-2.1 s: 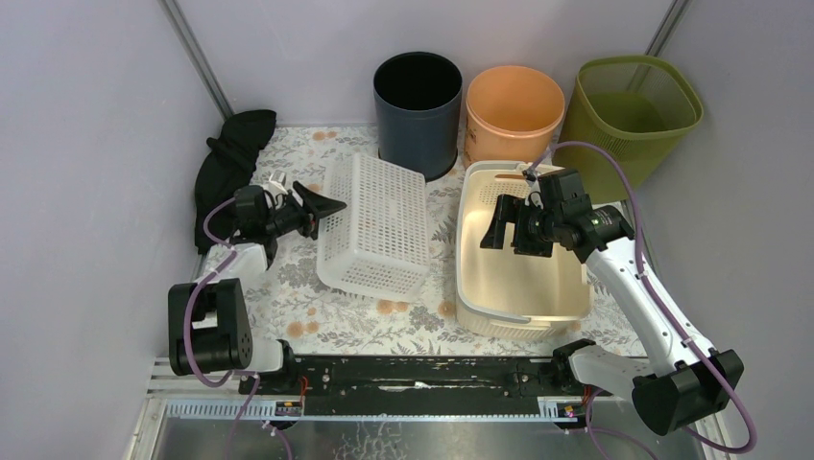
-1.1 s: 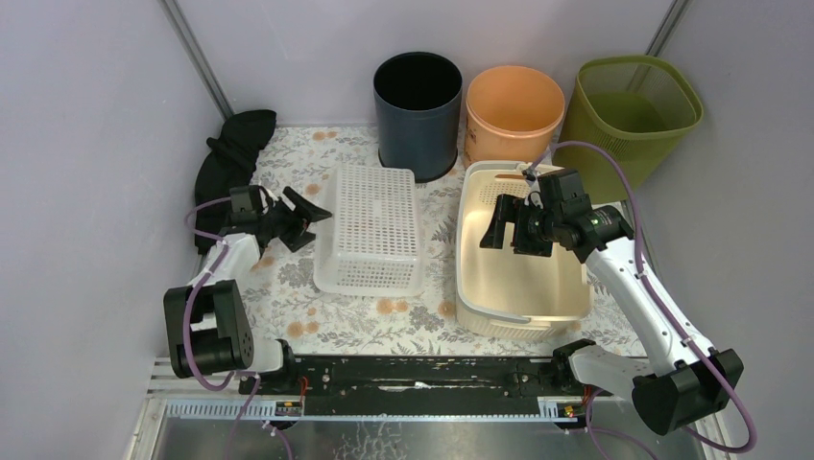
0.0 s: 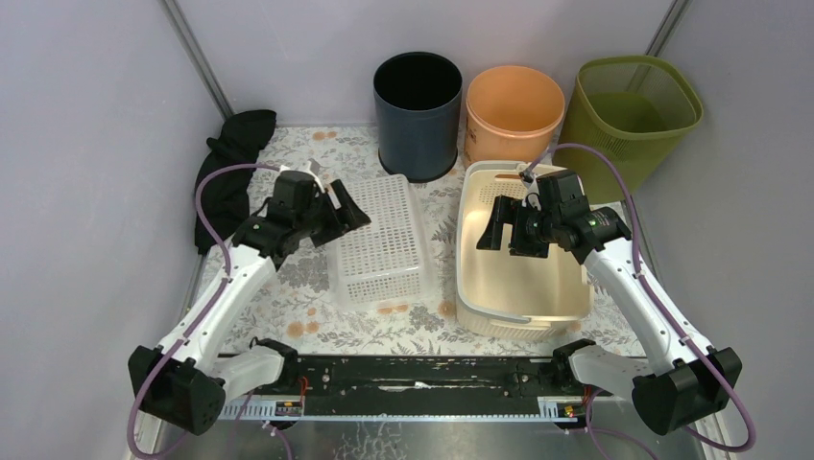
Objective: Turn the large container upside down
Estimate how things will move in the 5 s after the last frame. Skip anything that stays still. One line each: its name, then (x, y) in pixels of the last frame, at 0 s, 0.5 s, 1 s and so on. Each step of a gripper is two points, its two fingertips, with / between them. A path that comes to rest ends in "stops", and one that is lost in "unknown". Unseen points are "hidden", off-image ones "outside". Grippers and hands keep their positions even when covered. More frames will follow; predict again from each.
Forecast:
white perforated basket: (378, 243) (378, 243) (378, 243) (359, 220) (340, 192) (327, 168) (316, 158) (307, 156) stops
robot's left gripper: (343, 230)/(367, 217) (390, 260)/(416, 253) (405, 275)/(433, 269) (380, 261)/(406, 251) (347, 235)/(369, 221) (323, 212)/(343, 196) (296, 216)/(314, 198) (288, 217)/(305, 198) (313, 211)/(333, 192) (348, 251)/(377, 234) (345, 269)/(377, 252)

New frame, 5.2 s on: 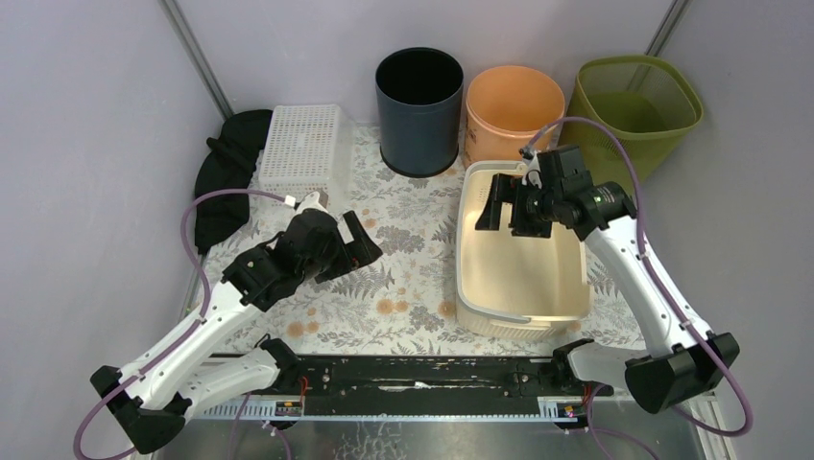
large cream basket: (523, 252) (523, 252) (523, 252) (523, 252) (523, 252) (523, 252) (516, 251) (487, 247) (438, 235) (399, 233) (370, 235)
robot's left gripper: (346, 264)/(379, 250) (348, 262)/(382, 254) (354, 263)/(388, 258) (351, 268)/(384, 264) (350, 272)/(384, 267) (350, 273)/(383, 268) (351, 274)/(384, 268) (350, 274)/(384, 267) (344, 261)/(377, 253) (324, 251)/(357, 241) (317, 252)/(351, 242)
robot's right gripper: (477, 226)/(511, 232) (444, 217)/(482, 222) (447, 220)/(485, 227) (447, 238)/(469, 240) (455, 239)/(461, 240) (456, 240)/(461, 240) (456, 240)/(461, 240) (442, 229)/(447, 229) (413, 218)/(417, 219) (385, 217)/(388, 218) (358, 217)/(361, 218)

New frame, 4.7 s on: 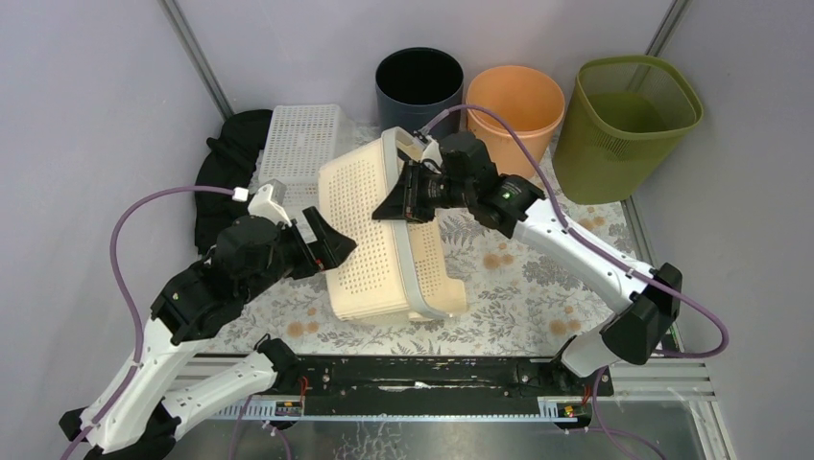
large cream basket: (385, 233) (364, 237) (345, 244) (333, 249) (328, 250) (328, 250) (328, 250) (327, 250) (320, 249) (306, 244) (308, 234)
robot's left gripper: (320, 251)/(354, 242) (317, 252)/(350, 242) (313, 249)/(347, 238) (308, 247)/(342, 236) (305, 250)/(339, 238) (302, 251)/(336, 239) (298, 248)/(333, 236) (298, 248)/(332, 236) (296, 247)/(331, 234) (291, 236)/(324, 223) (294, 233)/(329, 221)
robot's right gripper: (373, 215)/(376, 216) (351, 218)/(354, 220) (343, 222)/(345, 224) (345, 224)/(347, 226) (340, 221)/(342, 223) (337, 224)/(353, 236) (335, 225)/(353, 238) (332, 225)/(344, 235) (327, 228)/(329, 230) (316, 211)/(316, 214) (327, 191)/(326, 194)

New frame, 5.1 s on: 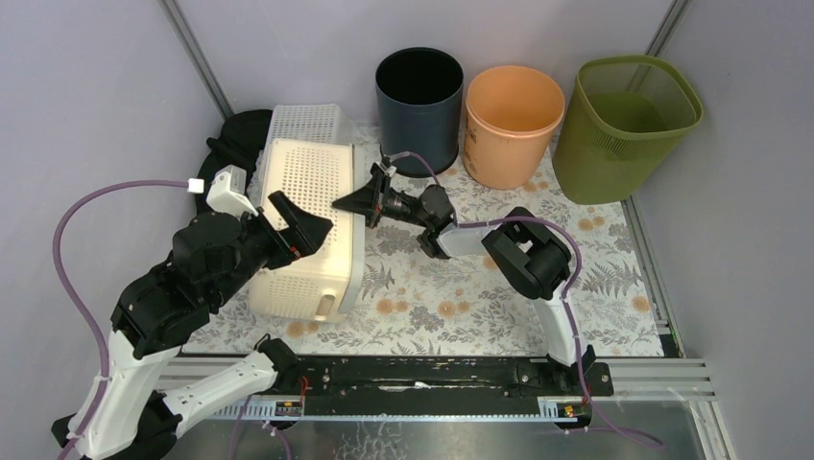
white perforated basket: (305, 158) (305, 158) (305, 158) (305, 158) (305, 158) (305, 158) (305, 158) (305, 158) (292, 161) stops
large cream basket: (309, 231) (324, 230) (334, 229) (342, 230) (346, 231) (349, 233) (350, 233) (354, 233) (342, 244) stops
robot's left gripper: (295, 233)/(330, 221) (296, 234)/(331, 221) (298, 236)/(333, 224) (300, 238)/(336, 226) (301, 240)/(336, 229) (303, 242)/(338, 230) (307, 243)/(342, 232) (312, 246)/(347, 235) (320, 246)/(355, 235) (323, 246)/(358, 236) (326, 253)/(361, 243)
robot's right gripper: (333, 203)/(333, 205) (356, 214)/(355, 216) (374, 216)/(370, 225) (392, 225)/(389, 236) (398, 235)/(397, 249) (399, 238)/(401, 253) (398, 238)/(403, 256) (404, 240)/(411, 258) (406, 249)/(423, 265) (415, 266)/(435, 282) (414, 205)/(439, 216)

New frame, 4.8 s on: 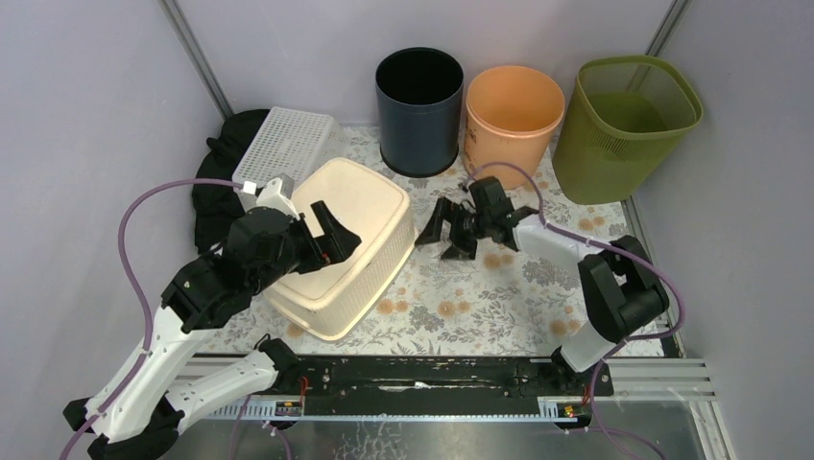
large cream basket: (340, 248) (338, 249) (333, 249) (332, 250) (348, 250) (370, 251) (383, 255) (380, 255) (372, 252) (370, 249) (368, 245)
robot's left gripper: (323, 247)/(358, 237) (334, 272)/(368, 261) (341, 277)/(373, 266) (346, 275)/(377, 264) (348, 272)/(380, 261) (347, 269)/(379, 258) (344, 269)/(377, 258) (339, 266)/(373, 254) (331, 249)/(367, 236) (322, 246)/(358, 233) (324, 247)/(360, 234)
robot's right gripper: (417, 242)/(441, 255) (405, 176)/(429, 183) (398, 186)/(421, 188) (388, 206)/(411, 201) (408, 218)/(431, 213) (431, 236)/(454, 231) (442, 278)/(464, 275) (421, 288)/(441, 285) (381, 312)/(401, 303) (365, 307)/(387, 296) (456, 213)/(481, 216)

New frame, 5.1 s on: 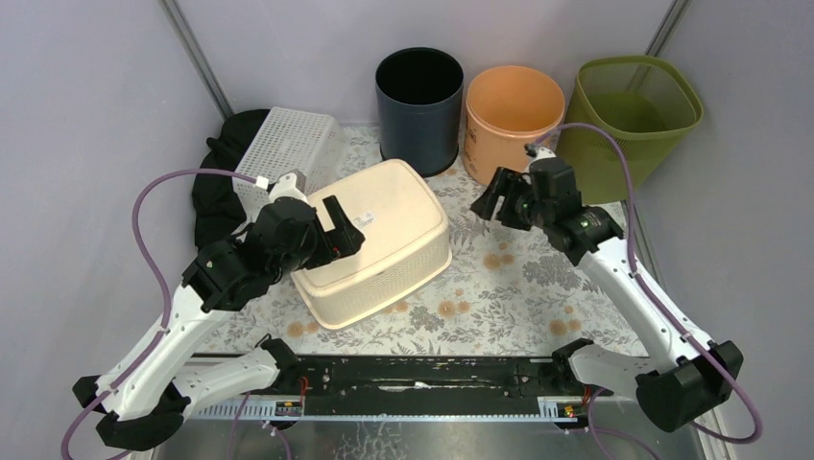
large cream basket: (368, 244) (368, 244) (368, 244) (368, 244) (360, 248) (343, 258) (340, 260) (340, 260) (340, 261) (339, 265) (338, 269)
robot's left gripper: (324, 247)/(361, 235) (324, 251)/(361, 239) (326, 255)/(363, 244) (329, 257)/(366, 247) (331, 257)/(368, 247) (333, 259)/(369, 249) (333, 261)/(370, 251) (343, 277)/(377, 265) stops
robot's right gripper: (472, 206)/(497, 213) (463, 211)/(484, 220) (457, 235)/(475, 245) (452, 220)/(475, 232) (445, 218)/(465, 230) (423, 240)/(442, 248) (426, 264)/(445, 271) stops

